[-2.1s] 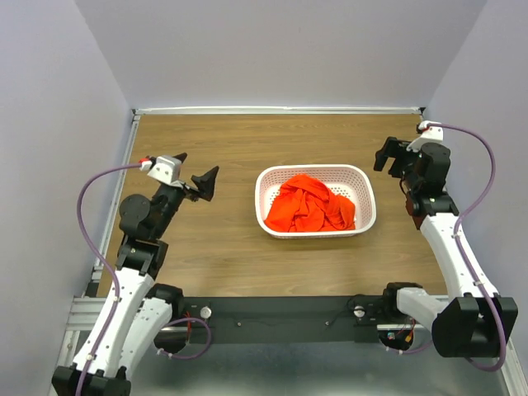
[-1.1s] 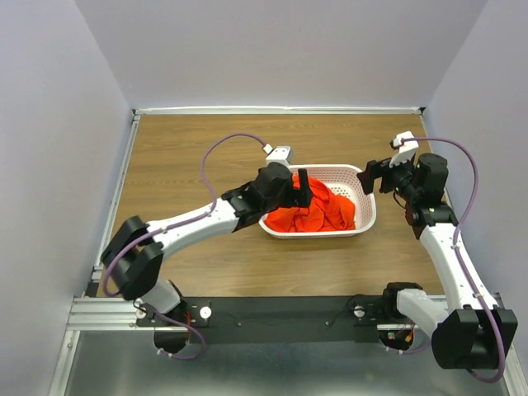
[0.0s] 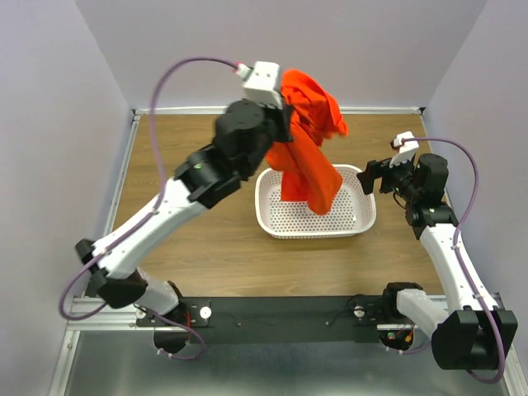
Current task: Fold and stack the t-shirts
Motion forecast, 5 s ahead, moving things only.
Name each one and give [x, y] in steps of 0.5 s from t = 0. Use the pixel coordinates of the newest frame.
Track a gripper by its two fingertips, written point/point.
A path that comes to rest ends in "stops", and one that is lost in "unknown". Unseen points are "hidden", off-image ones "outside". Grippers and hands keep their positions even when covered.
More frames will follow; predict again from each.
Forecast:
orange t-shirt: [306, 140] [244, 150] [233, 185] [229, 202] [229, 202] [229, 202] [232, 202] [236, 201] stops
white perforated basket: [315, 201] [315, 201] [315, 201] [315, 201] [315, 201] [315, 201] [334, 193] [359, 178] [379, 146] [389, 132] [396, 134]
robot's left gripper: [291, 107]/[291, 107] [219, 96]/[219, 96] [226, 146]/[226, 146] [198, 149]/[223, 150] [184, 166]/[210, 169] [180, 164]/[207, 166] stops
robot's right gripper: [359, 173]/[385, 165] [359, 174]/[385, 165] [356, 176]/[381, 165] [348, 188]/[368, 174] [333, 186]/[338, 162] [314, 178]/[314, 164] [316, 183]/[316, 182] [383, 157]/[384, 157] [413, 133]/[414, 133] [419, 129]/[426, 127] [408, 141]/[434, 135]

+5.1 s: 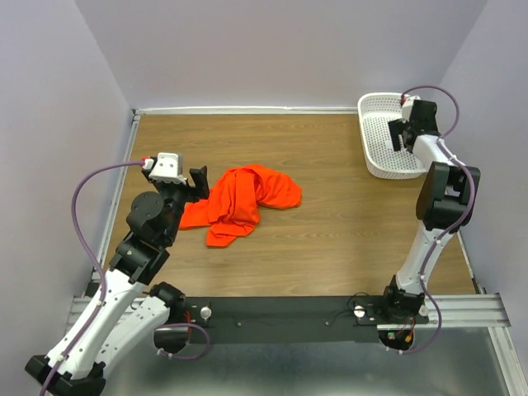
robot's left gripper: [178, 164]/[205, 166] [205, 168]/[231, 174] [222, 219]/[236, 213] [216, 223]/[224, 211] [213, 215]/[220, 205] [214, 218]/[220, 206] [217, 224]/[222, 211] [217, 212]/[218, 208] [208, 202]/[208, 202] [210, 221]/[217, 210] [216, 222]/[223, 211]
robot's right gripper: [401, 144]/[427, 138] [349, 149]/[373, 135] [290, 188]/[299, 172] [290, 192]/[302, 179] [291, 194]/[302, 180] [291, 195]/[303, 182] [291, 196]/[303, 183] [291, 198]/[303, 185] [292, 202]/[306, 194] stops

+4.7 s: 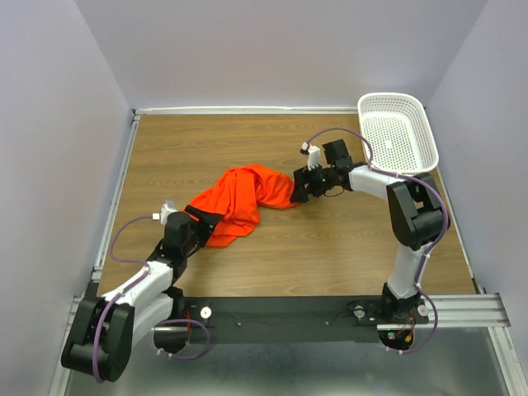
orange t-shirt: [239, 200] [240, 199] [241, 199] [241, 199] [242, 197] [245, 189] [248, 183] [247, 183] [251, 178] [245, 154] [240, 130]
robot's left gripper: [212, 226]/[220, 215] [217, 215]/[223, 205] [215, 210]/[222, 201] [217, 215]/[224, 206] [223, 165]/[223, 165] [264, 99]/[264, 99] [279, 105]/[279, 105] [271, 113]/[271, 113] [254, 132]/[254, 132] [241, 120]/[241, 120] [181, 48]/[181, 48]
robot's right gripper: [291, 200]/[304, 193] [291, 200]/[304, 193] [291, 200]/[304, 192] [291, 201]/[304, 192] [292, 199]/[304, 190] [303, 183]/[317, 169] [301, 181]/[309, 168] [289, 175]/[289, 175] [304, 157]/[304, 157] [340, 116]/[340, 116] [320, 72]/[320, 72]

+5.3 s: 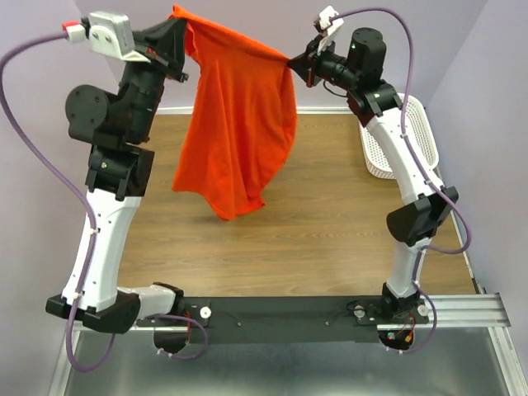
orange t-shirt: [237, 116] [257, 125] [289, 200] [292, 208] [292, 209] [292, 209] [297, 204] [303, 200] [309, 200] stops
robot's left gripper: [177, 12]/[177, 12] [255, 115]/[255, 115] [336, 293]/[336, 293] [315, 236]/[330, 250] [222, 201]/[240, 194] [218, 212]/[235, 203] [224, 200]/[224, 200] [199, 198]/[199, 198] [212, 163]/[225, 157] [218, 165]/[226, 163] [220, 171]/[220, 171]
robot's right gripper: [289, 61]/[289, 61] [330, 93]/[335, 88] [360, 184]/[386, 167] [331, 204]/[349, 192] [302, 220]/[315, 206] [304, 234]/[309, 227] [327, 201]/[327, 201] [392, 218]/[407, 210] [352, 201]/[365, 186] [341, 198]/[350, 185] [341, 197]/[350, 185]

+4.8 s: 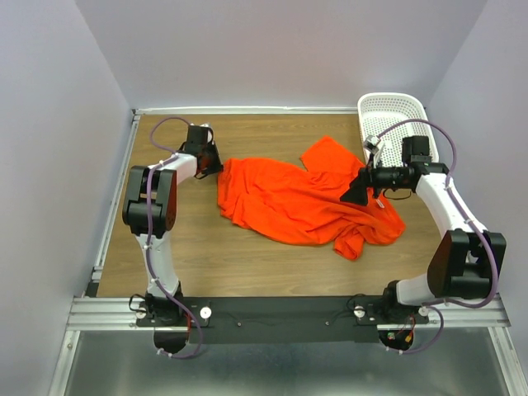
orange t-shirt: [309, 200] [309, 200] [309, 200] [309, 200] [299, 196] [250, 184] [247, 183] [247, 183] [247, 183] [247, 183] [245, 190]
robot's left gripper: [222, 169]/[222, 169] [158, 161]/[158, 161] [200, 175]/[208, 171] [215, 174]/[223, 172] [201, 170]/[201, 170] [155, 162]/[167, 155] [164, 171]/[177, 165] [171, 178]/[185, 173] [108, 168]/[132, 155] [103, 174]/[127, 159] [102, 175]/[126, 159]
robot's right gripper: [341, 198]/[349, 185] [341, 197]/[349, 184] [337, 199]/[345, 187] [337, 199]/[345, 187] [337, 199]/[345, 187] [329, 186]/[339, 174] [306, 209]/[316, 196] [292, 232]/[294, 212] [219, 238]/[219, 217] [200, 222]/[201, 210] [208, 248]/[208, 248]

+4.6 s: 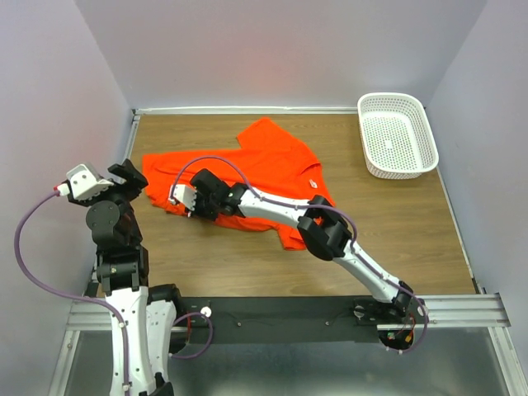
orange t-shirt: [247, 183] [244, 193] [241, 203] [238, 210] [238, 210] [242, 207] [257, 191] [258, 191] [258, 191] [265, 194] [275, 198]
robot's left gripper: [102, 175]/[126, 159] [103, 174]/[127, 159] [111, 172]/[134, 158] [126, 169]/[149, 158] [138, 168]/[161, 159] [142, 169]/[164, 160] [144, 169]/[166, 161] [147, 169]/[169, 161] [151, 167]/[173, 161] [152, 167]/[174, 160] [156, 165]/[177, 159]
robot's right gripper: [200, 218]/[200, 216] [206, 266]/[206, 266] [217, 273]/[217, 273] [240, 289]/[233, 273] [305, 173]/[322, 162] [302, 166]/[312, 162] [316, 132]/[322, 130] [327, 169]/[340, 150] [342, 223]/[351, 212] [350, 215]/[350, 215] [384, 238]/[396, 227]

